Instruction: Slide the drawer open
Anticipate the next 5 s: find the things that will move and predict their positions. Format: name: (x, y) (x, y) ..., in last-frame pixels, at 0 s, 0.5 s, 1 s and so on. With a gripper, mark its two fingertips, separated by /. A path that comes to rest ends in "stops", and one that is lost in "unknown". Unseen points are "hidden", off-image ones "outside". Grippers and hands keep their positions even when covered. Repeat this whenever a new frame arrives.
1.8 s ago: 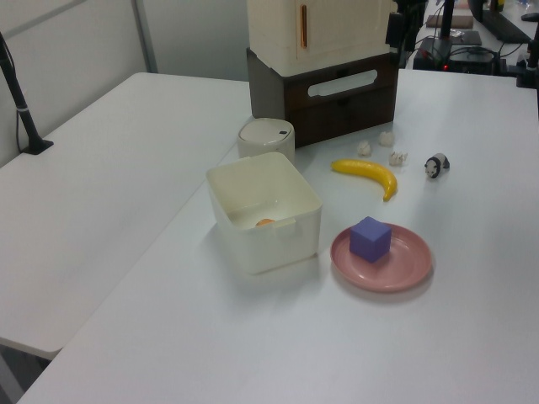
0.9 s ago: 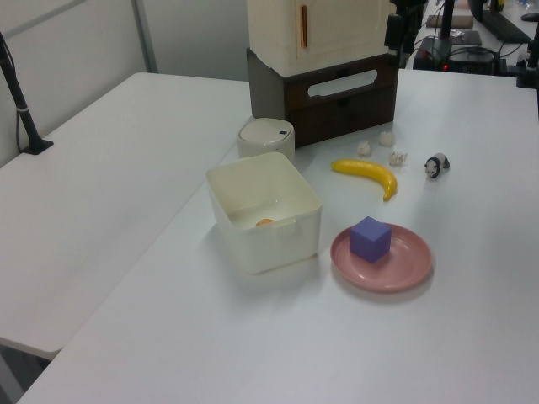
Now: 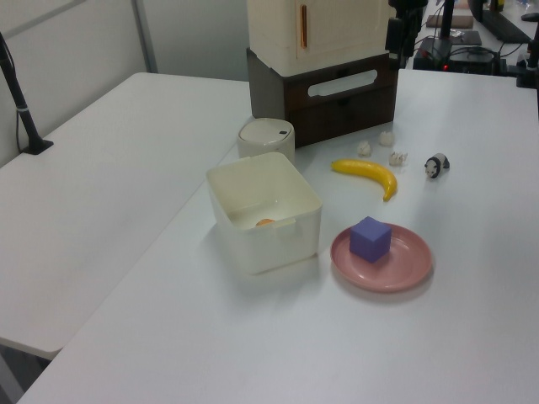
dark brown drawer with white handle: (337, 80) (337, 80) (337, 80) (337, 80) (337, 80) (337, 80) (337, 80) (337, 80) (338, 81) (340, 83) (348, 90)
gripper: (407, 55)/(394, 68) (406, 56)/(393, 69) (405, 49)/(403, 65) (385, 54)/(394, 74) (369, 79)/(380, 101) (357, 85)/(366, 109) (353, 73)/(361, 98) (354, 69)/(362, 94) (354, 85)/(364, 109) (354, 89)/(365, 113) (369, 100)/(384, 122)

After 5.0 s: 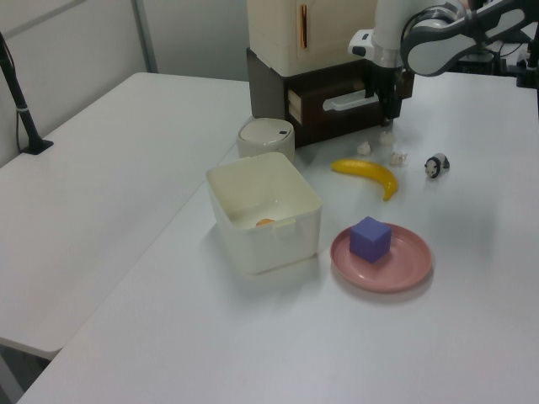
gripper: (369, 100)/(384, 123) (379, 97)/(395, 117) (383, 74)/(386, 93) (398, 63)/(378, 77) (393, 68)/(379, 81) (393, 73)/(379, 86) stops

